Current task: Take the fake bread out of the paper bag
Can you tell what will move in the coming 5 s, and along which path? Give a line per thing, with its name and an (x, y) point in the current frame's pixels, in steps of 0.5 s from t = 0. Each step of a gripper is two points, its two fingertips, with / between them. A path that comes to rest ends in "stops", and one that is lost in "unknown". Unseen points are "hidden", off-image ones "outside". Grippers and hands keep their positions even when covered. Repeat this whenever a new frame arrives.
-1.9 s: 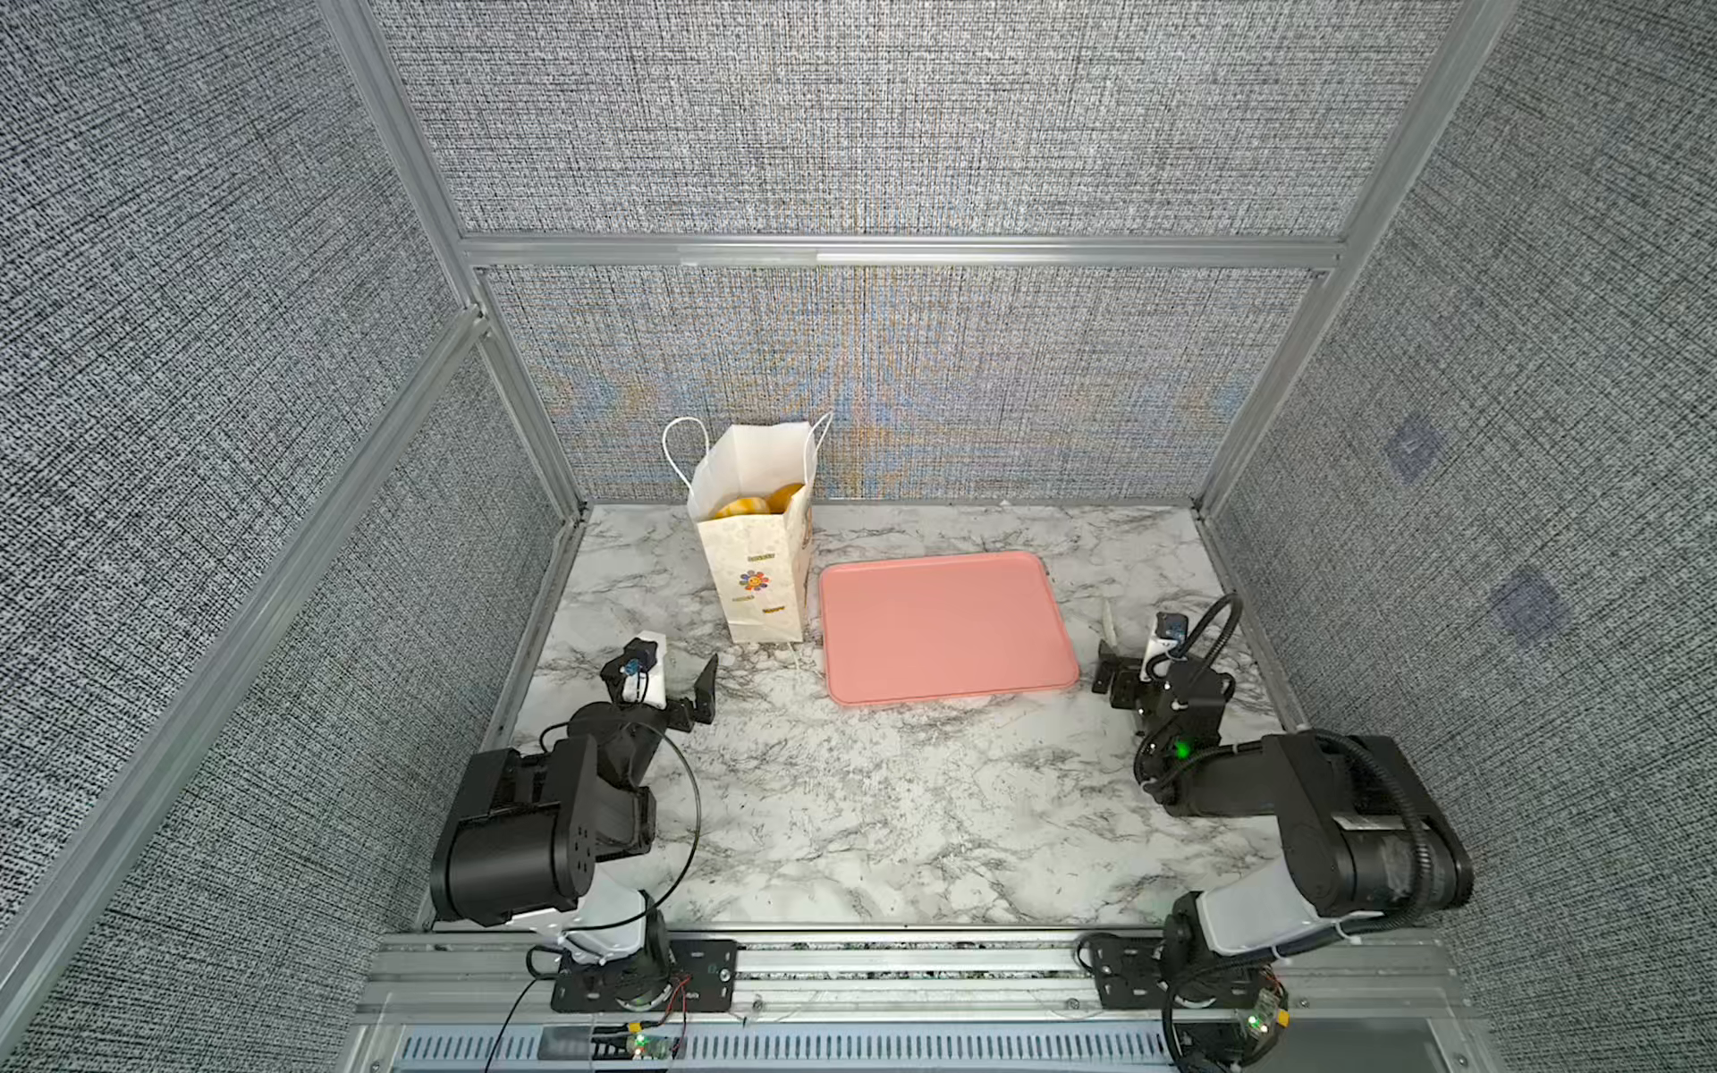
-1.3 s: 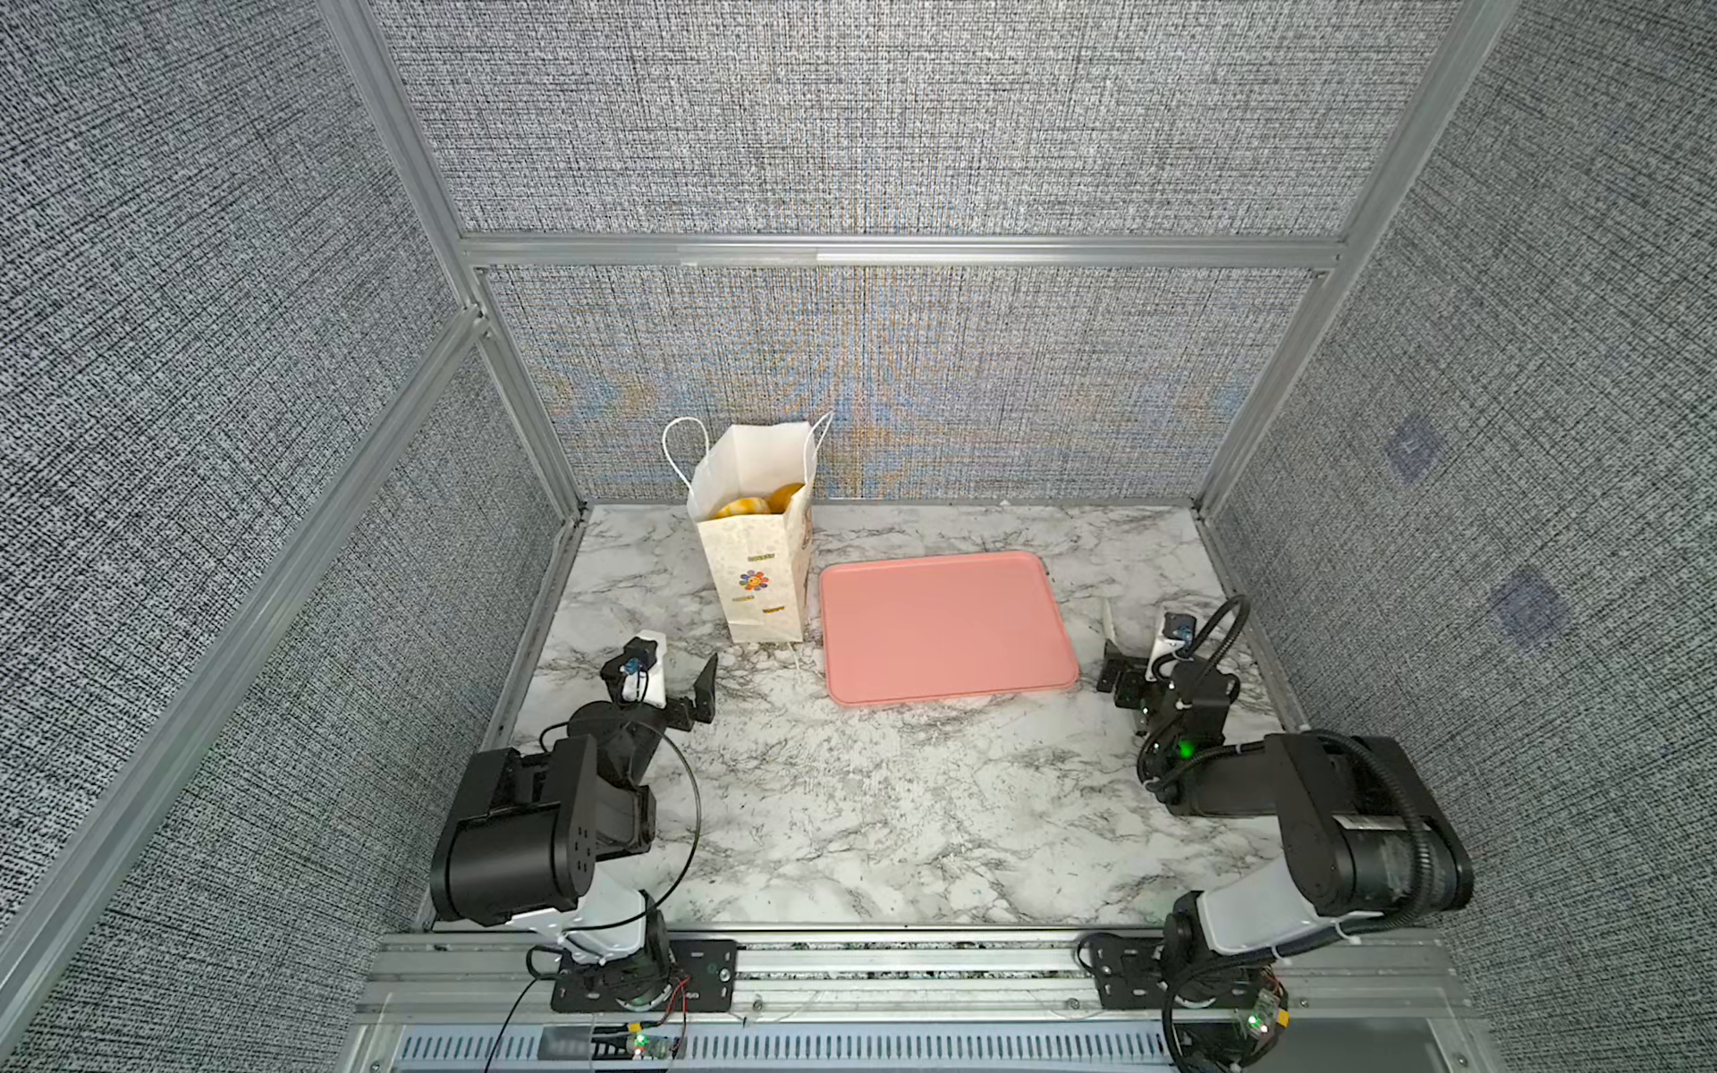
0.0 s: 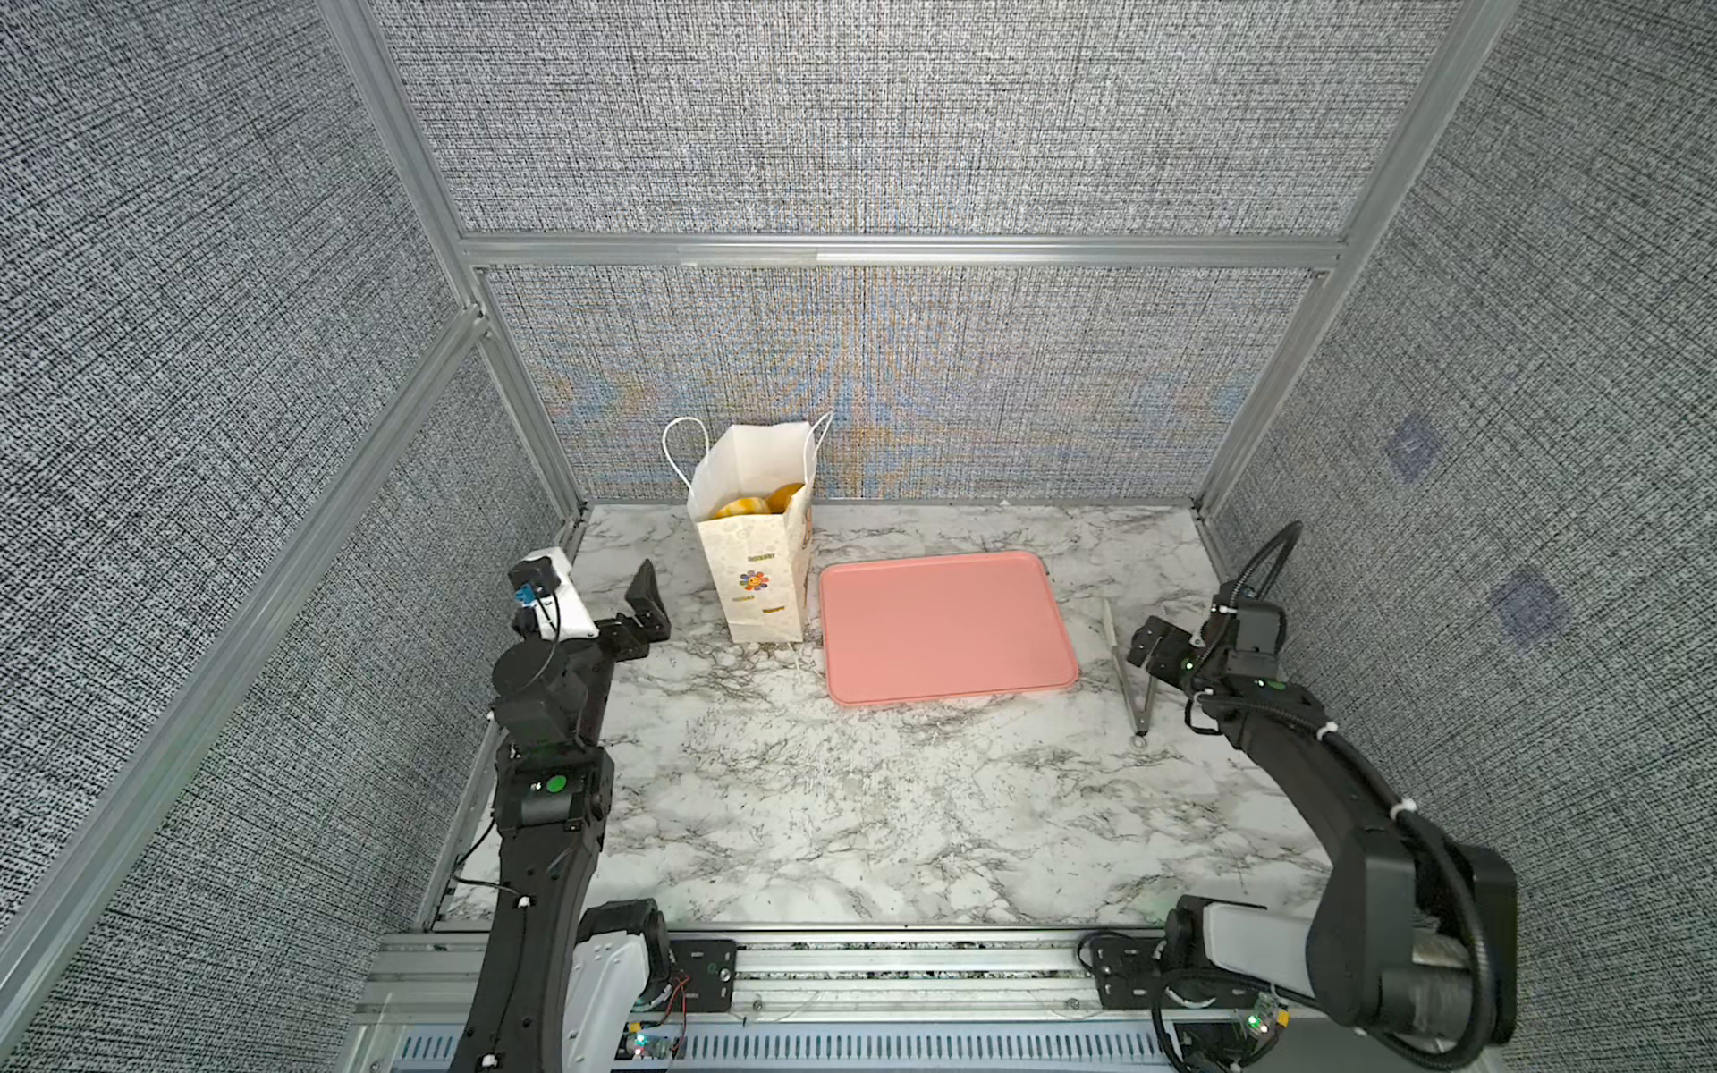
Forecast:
tongs with white tips: (1135, 668) (1135, 668) (1135, 666) (1138, 655) (1141, 644) (1132, 634) (1109, 639) (1101, 653) (1091, 662) (1085, 667) (1078, 676)
robot's left gripper: (568, 578)/(646, 564) (616, 614)/(690, 615) (632, 628)/(699, 627) (637, 631)/(702, 629) (641, 629)/(703, 627) (642, 628)/(703, 624) (648, 634)/(707, 628) (697, 632)/(749, 639) (727, 638)/(782, 645) (718, 613)/(782, 616) (700, 542)/(771, 546)
robot's right gripper: (1137, 636)/(1197, 666) (1116, 687)/(1176, 710) (1115, 694)/(1162, 709) (1112, 686)/(1144, 693) (1125, 671)/(1137, 673) (1115, 648)/(1132, 653) (1099, 655)/(1116, 662) (1088, 670)/(1106, 676) (1081, 677)/(1106, 685) stops

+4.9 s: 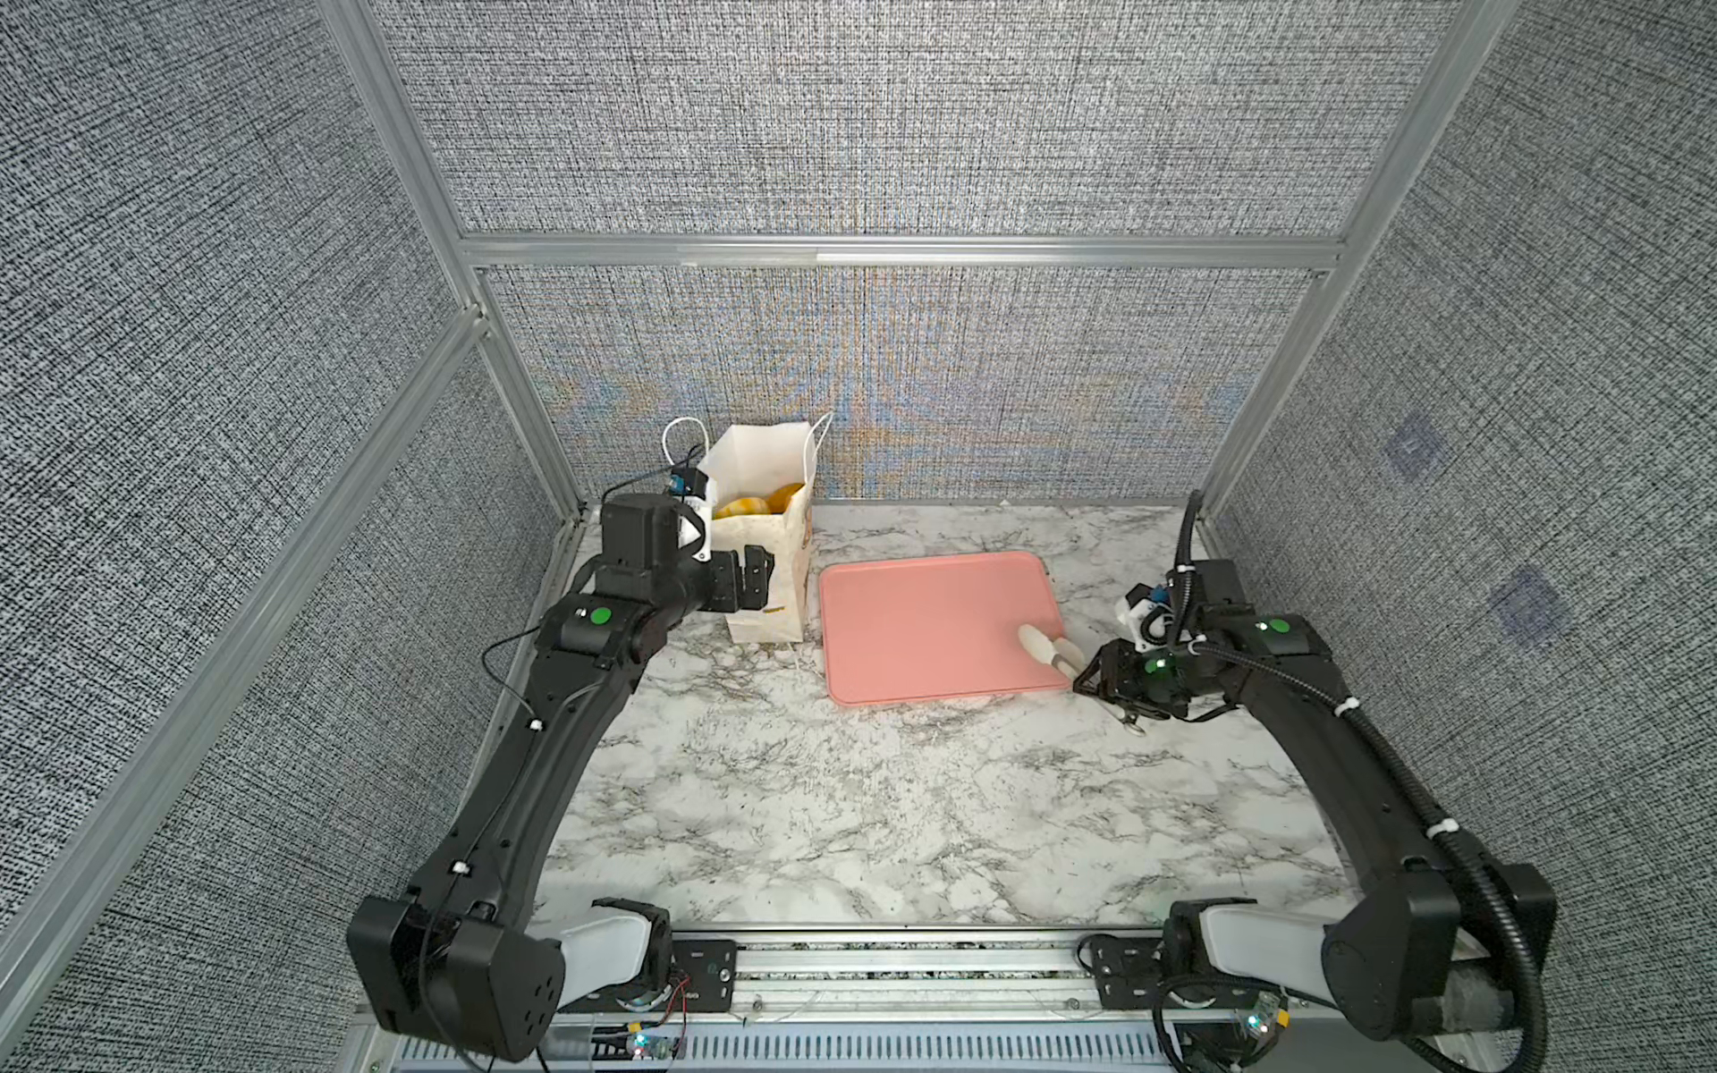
white paper bag: (759, 534) (759, 534) (759, 534) (759, 534) (749, 535) (721, 544) (707, 586) (727, 636) stops
tongs with white tips: (1078, 676) (1074, 678) (1070, 680) (1065, 681) (1067, 679) (1064, 687) (1030, 692) (939, 693) (836, 704) (796, 693) (783, 687)
fluted ring bread: (743, 510) (743, 510) (743, 510) (743, 510) (740, 513) (722, 533) (708, 589) (724, 644) (735, 652) stops
twisted bread stick: hidden hidden hidden hidden hidden hidden (717, 600) (735, 660) (743, 675) stops
baguette loaf: (775, 512) (775, 512) (775, 512) (775, 512) (765, 515) (727, 526) (698, 562) (714, 596) hidden hidden hidden
robot's left gripper: (700, 556)/(771, 560) (646, 453)/(723, 449) (635, 482)/(700, 475) (669, 489)/(714, 484) (698, 486)/(700, 486) (636, 480)/(638, 480) (663, 529)/(665, 529) (708, 585)/(710, 586) (721, 608)/(723, 609) stops
robot's right gripper: (1075, 688)/(1102, 697) (1066, 685)/(1090, 693) (1065, 692)/(1089, 699) (1065, 699)/(1088, 706) (1067, 697)/(1090, 704) (1067, 710)/(1089, 716) (1044, 714)/(1065, 718) (938, 724)/(956, 721) (833, 718)/(852, 716) (797, 709)/(818, 707) (790, 703)/(814, 700)

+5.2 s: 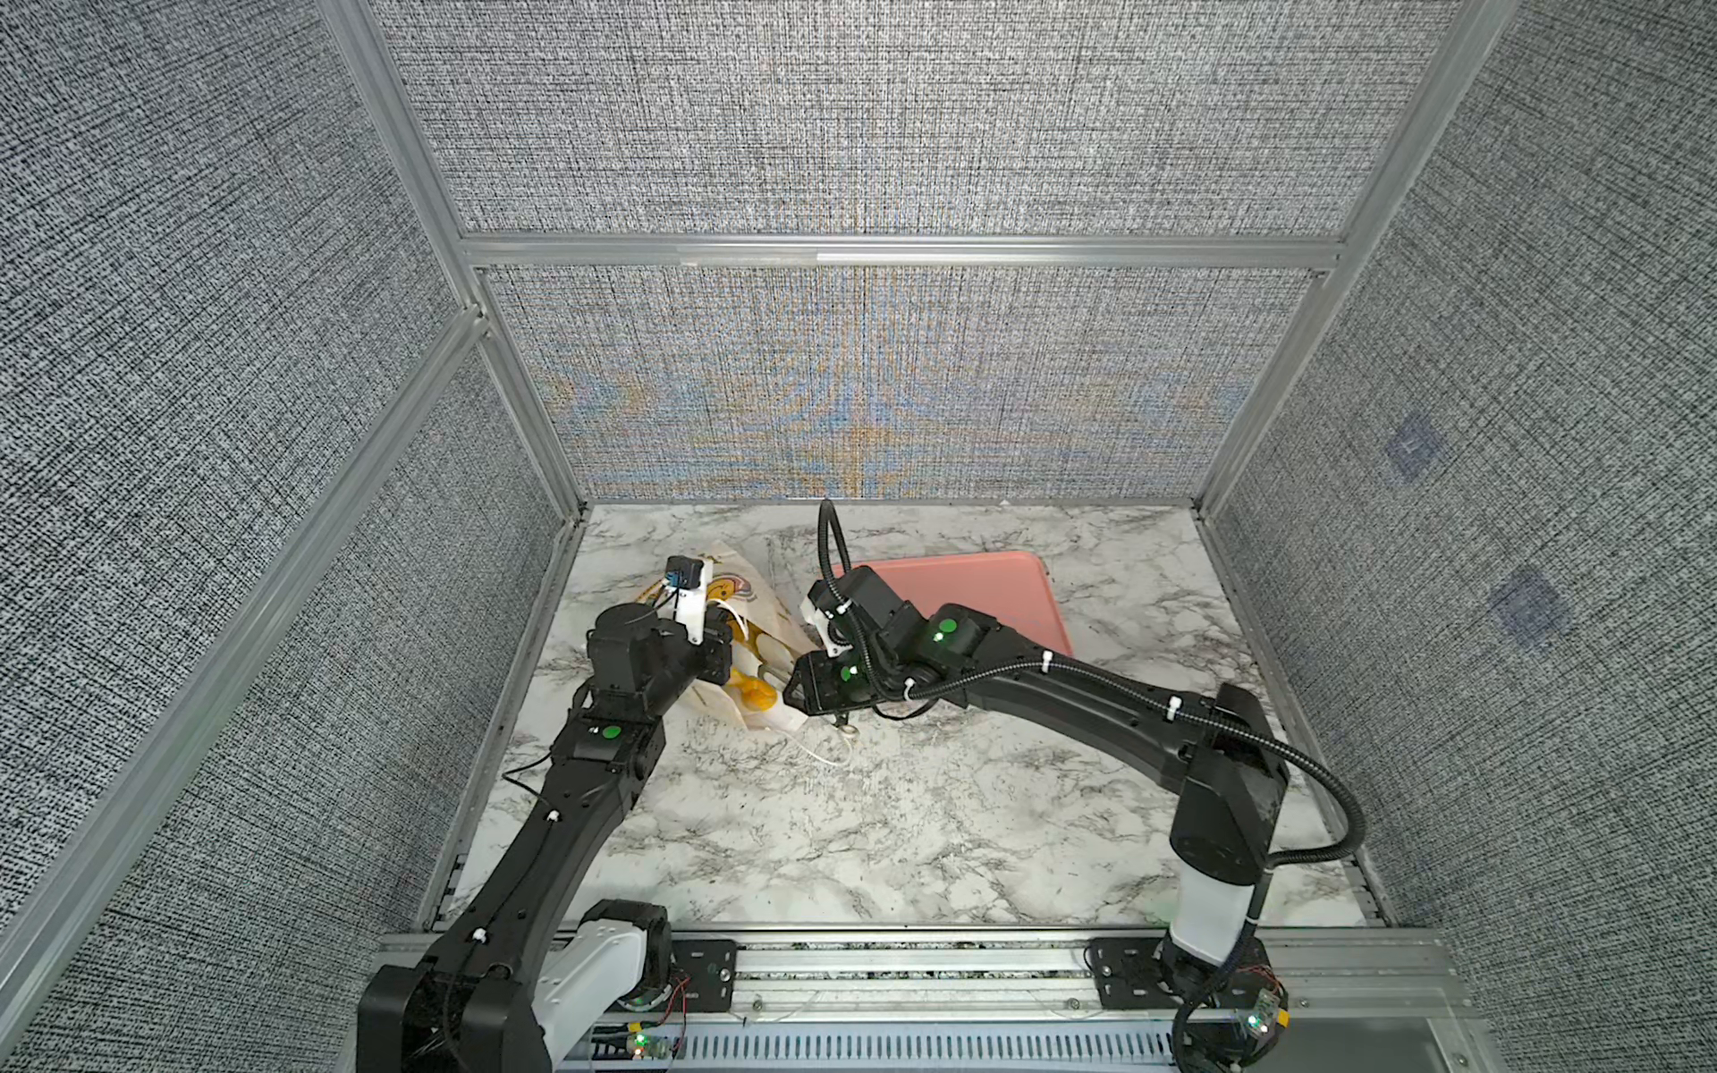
tongs with white tips: (778, 679) (765, 673) (775, 675) (811, 704) (866, 712) (947, 661) (941, 638) (984, 659) (988, 678) (912, 734) (829, 726)
fluted ring bread: (735, 652) (735, 652) (736, 645) (756, 655) (790, 664) (887, 614) (886, 599) (921, 612) stops
robot's right gripper: (786, 699)/(813, 695) (774, 698)/(803, 694) (792, 698)/(801, 696) (817, 720)/(829, 717) (879, 738)/(888, 735) (956, 675)/(963, 678) (935, 651)/(941, 658) (980, 678)/(995, 693) (1001, 680)/(1019, 694) (923, 765)/(943, 765) (830, 750)/(849, 748)

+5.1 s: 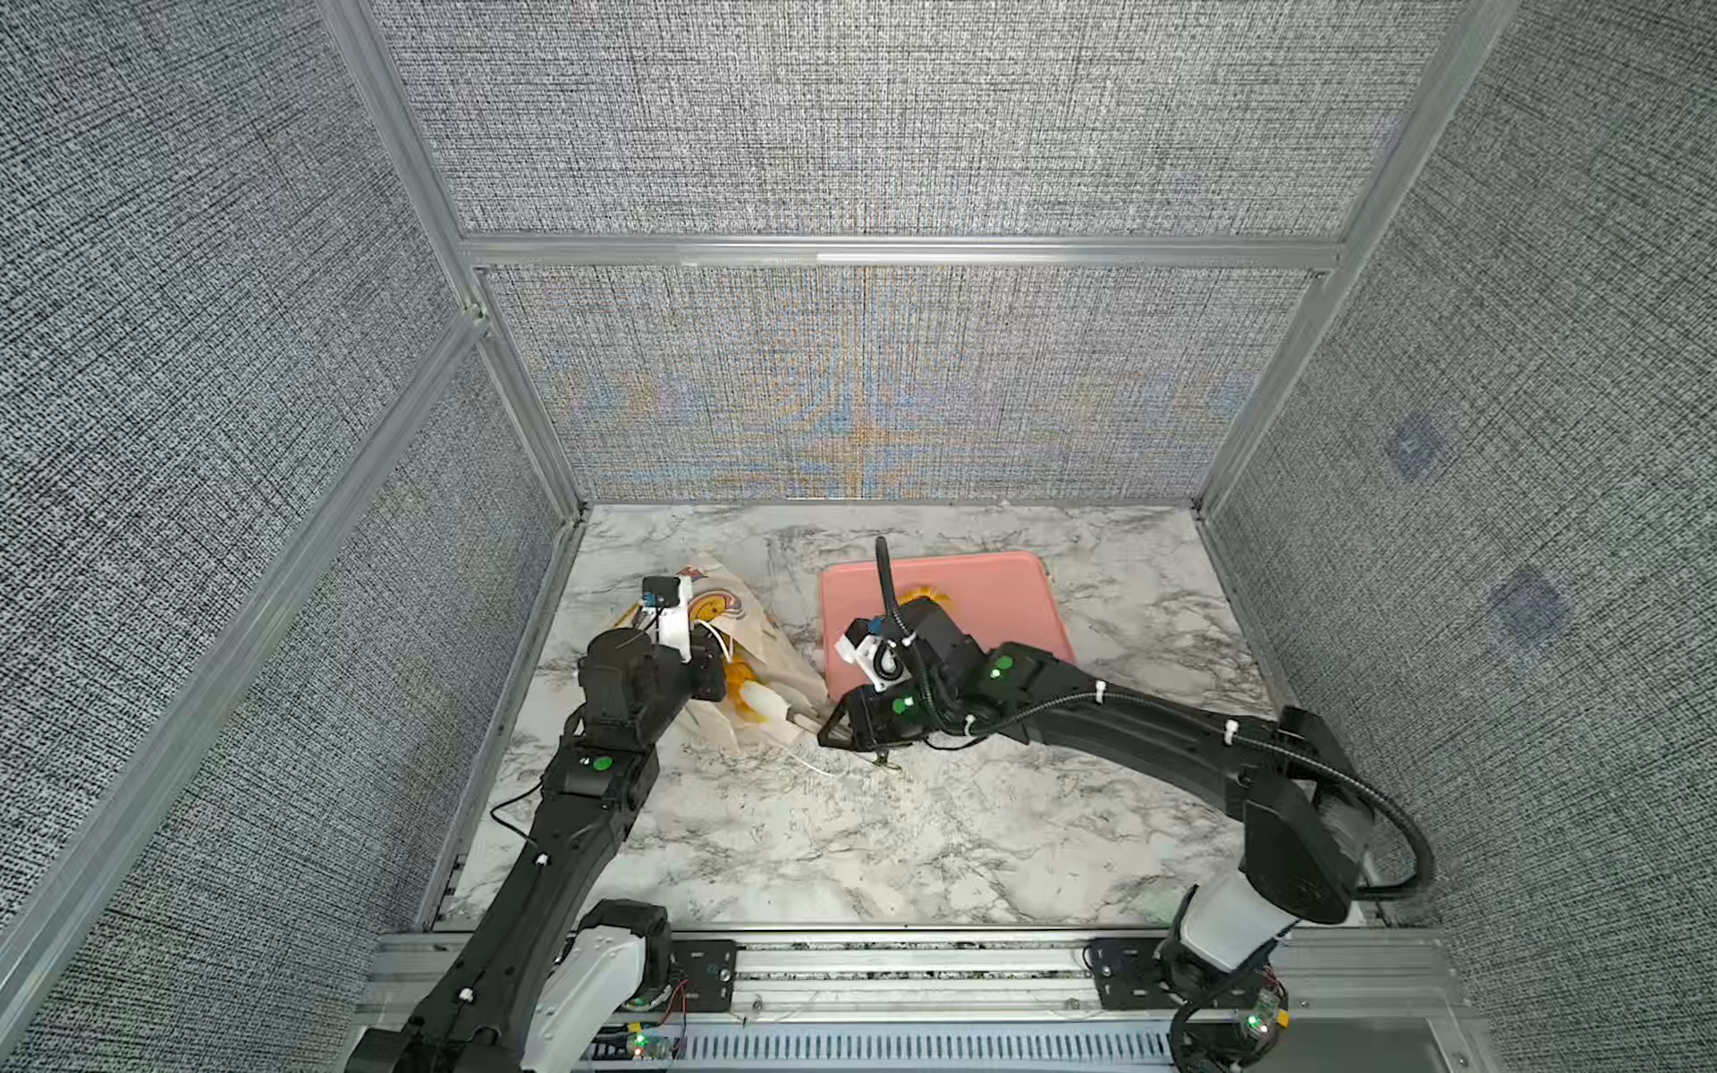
tongs with white tips: (813, 724) (810, 714) (801, 713) (794, 711) (814, 734) (888, 776) (962, 822) (1026, 714) (1073, 660) stops
twisted bread stick: (741, 687) (741, 687) (741, 687) (741, 687) (753, 699) (802, 722) (875, 752) (962, 609) (1034, 586) (1034, 602) (1031, 609)
robot's right gripper: (820, 742)/(840, 740) (817, 729)/(839, 724) (805, 734)/(829, 727) (808, 735)/(818, 731) (828, 746)/(839, 741) (899, 792)/(910, 786) (981, 854)/(992, 850) (1028, 728)/(1041, 730) (1076, 675)/(1090, 676) stops

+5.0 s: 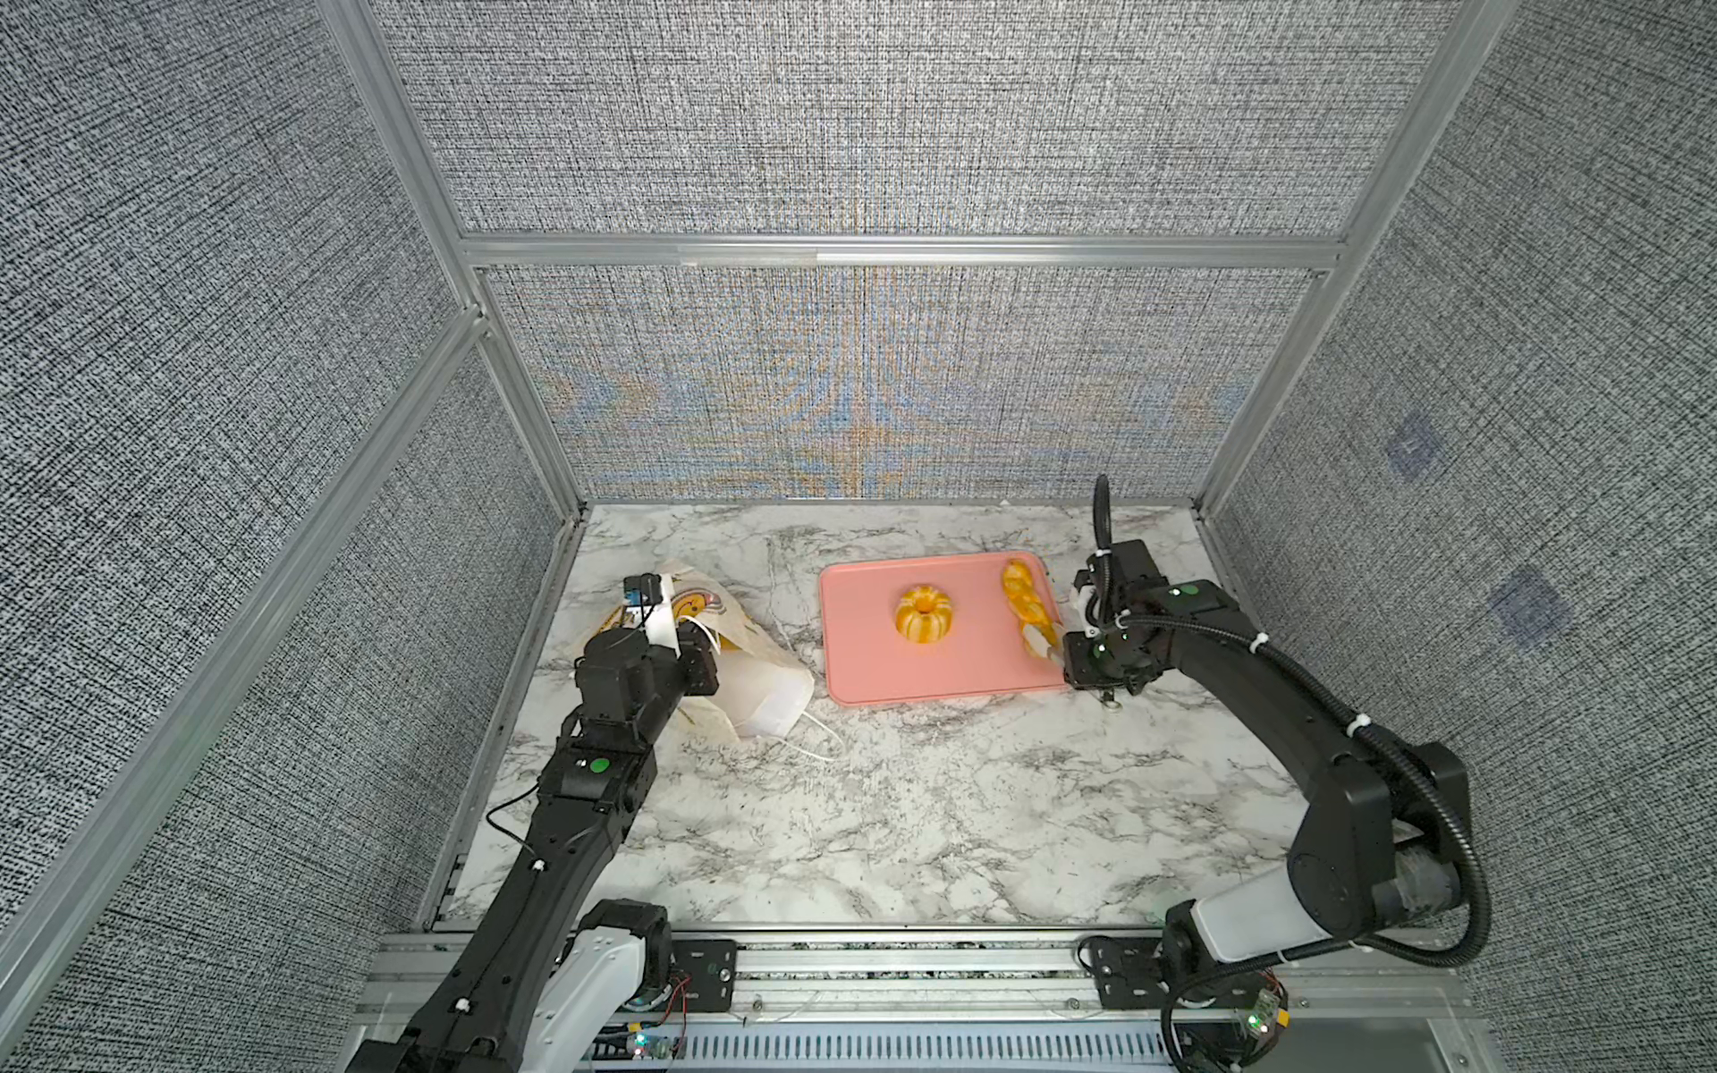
tongs with white tips: (1068, 663) (1053, 666) (994, 688) (883, 759) (827, 734) (780, 710) (765, 691) (774, 696) (797, 723) (813, 754) (890, 715)
baguette loaf: hidden hidden hidden hidden hidden hidden hidden hidden (735, 651) (760, 670) (831, 632)
robot's right gripper: (1068, 677)/(1092, 676) (1074, 675)/(1103, 674) (996, 715)/(1017, 712) (895, 781)/(911, 776) (813, 769)/(828, 770) (774, 714)/(788, 730) (768, 683)/(778, 702) (776, 695)/(780, 703) (798, 738)/(803, 745) (812, 775)/(819, 780) (871, 772)/(880, 774)

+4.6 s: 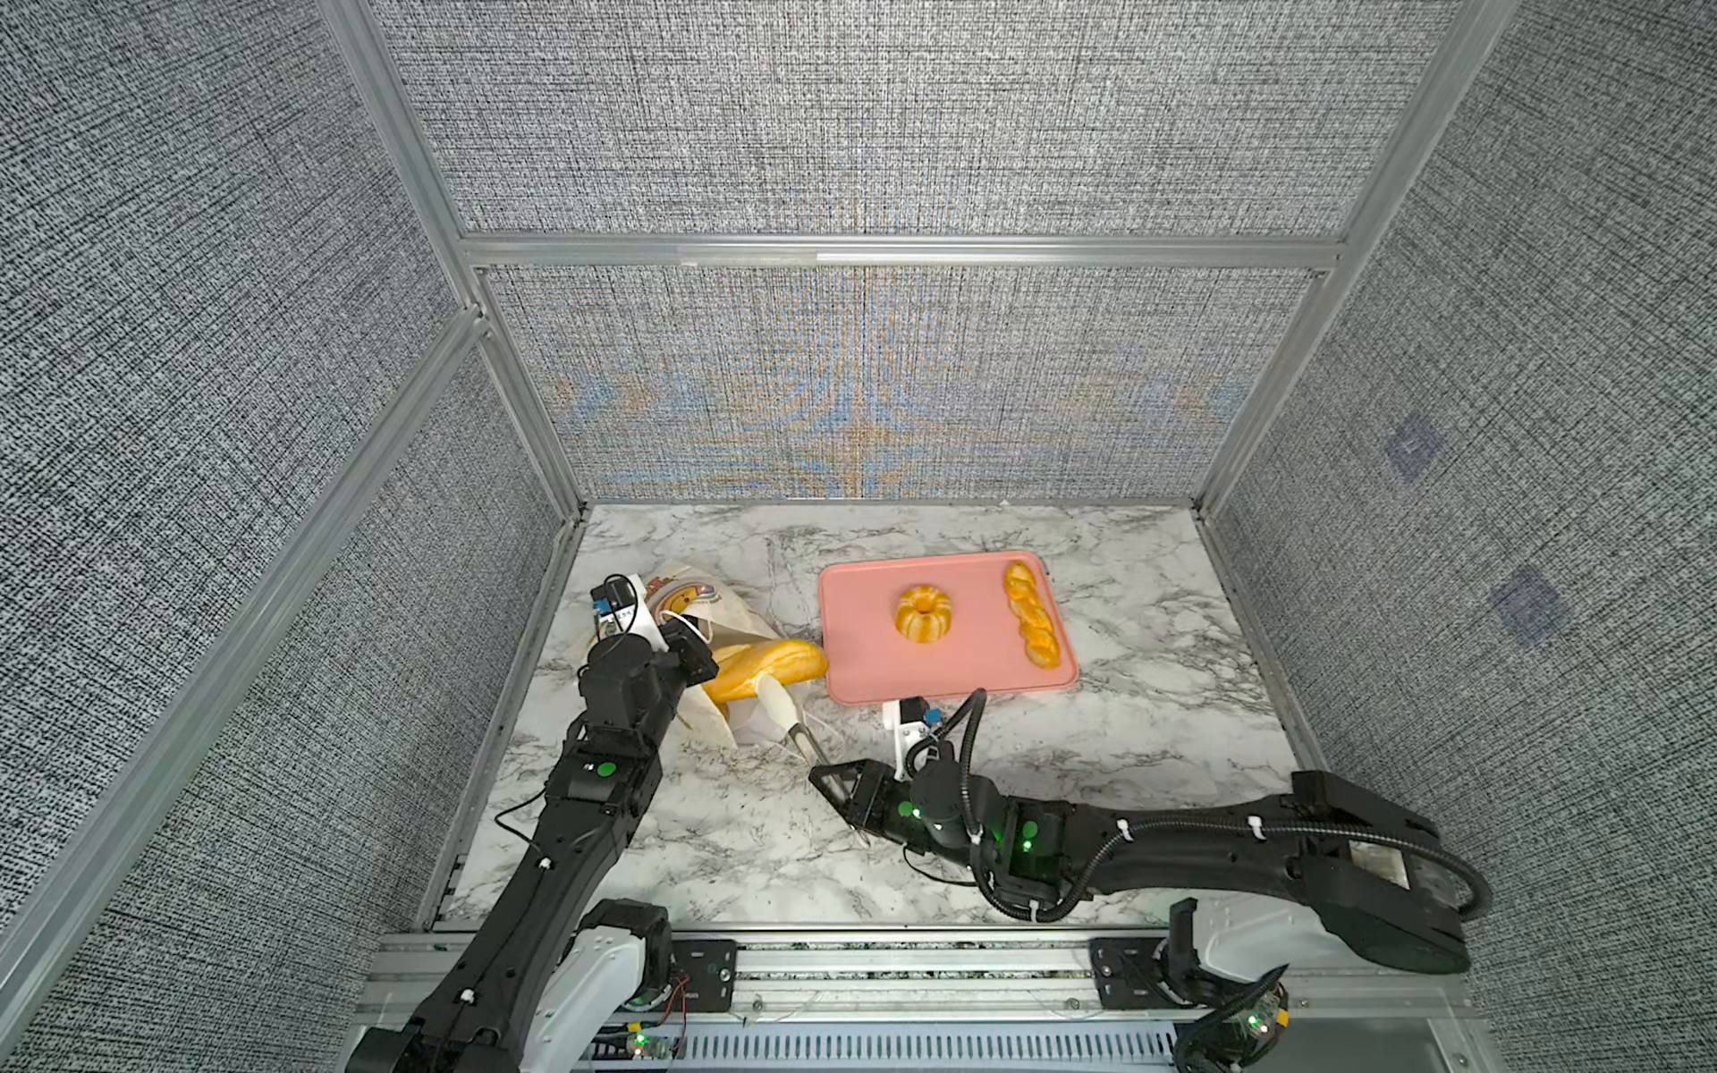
tongs with white tips: (813, 754) (909, 706) (1005, 658) (1054, 630) (1053, 621) (1052, 612) (1054, 601) (1051, 601) (978, 666) (871, 746) (846, 751)
baguette loaf: (762, 668) (848, 623) (934, 579) (980, 574) (988, 599) (996, 620) stops
robot's right gripper: (814, 774)/(822, 778) (890, 766)/(900, 768) (995, 706)/(1006, 707) (1070, 650)/(1084, 648) (1062, 645)/(1075, 641) (1056, 630)/(1068, 626) (1051, 623)/(1069, 618) (1063, 600)/(1086, 596) (975, 699)/(995, 698) (870, 755)/(890, 756) (854, 765)/(877, 767)

